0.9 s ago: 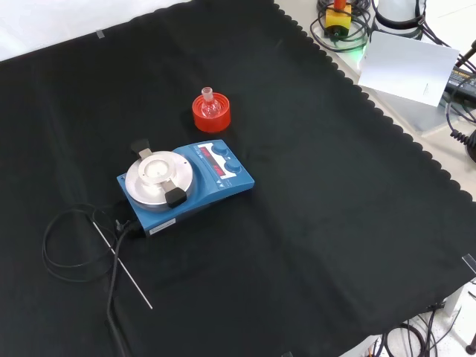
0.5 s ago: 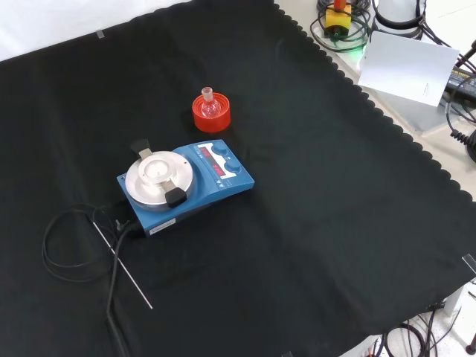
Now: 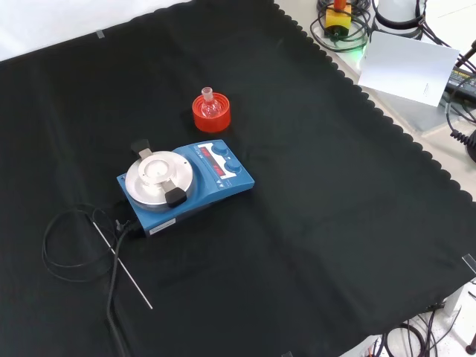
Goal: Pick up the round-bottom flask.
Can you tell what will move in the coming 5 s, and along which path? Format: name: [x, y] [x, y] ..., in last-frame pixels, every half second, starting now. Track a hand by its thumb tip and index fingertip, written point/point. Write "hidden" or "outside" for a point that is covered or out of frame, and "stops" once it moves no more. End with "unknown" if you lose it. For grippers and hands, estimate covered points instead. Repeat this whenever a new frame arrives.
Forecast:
white five-fingered robot hand: outside outside outside [222, 37]/[184, 26] [220, 55]/[183, 45] [221, 75]/[184, 68] [219, 75]/[188, 68] [223, 91]/[193, 86] [222, 94]/[193, 90] [221, 96]/[193, 91] [220, 99]/[194, 94]

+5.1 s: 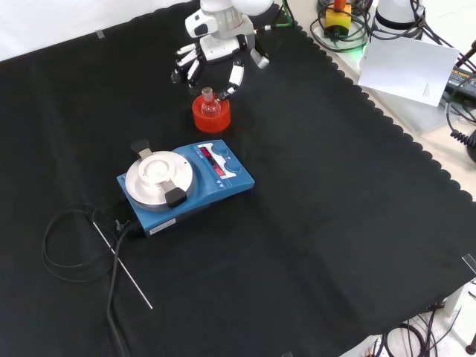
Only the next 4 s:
clear round-bottom glass flask: [210, 106] [210, 106] [210, 106] [210, 106] [210, 106] [210, 106] [209, 106] [207, 101] [207, 91]
white five-fingered robot hand: [219, 99]/[193, 94] [218, 99]/[193, 94] [216, 98]/[193, 94] [214, 97]/[193, 94] [214, 98]/[193, 94] [215, 100]/[194, 97] [216, 101]/[195, 97] [217, 97]/[196, 92] [218, 87]/[196, 82]

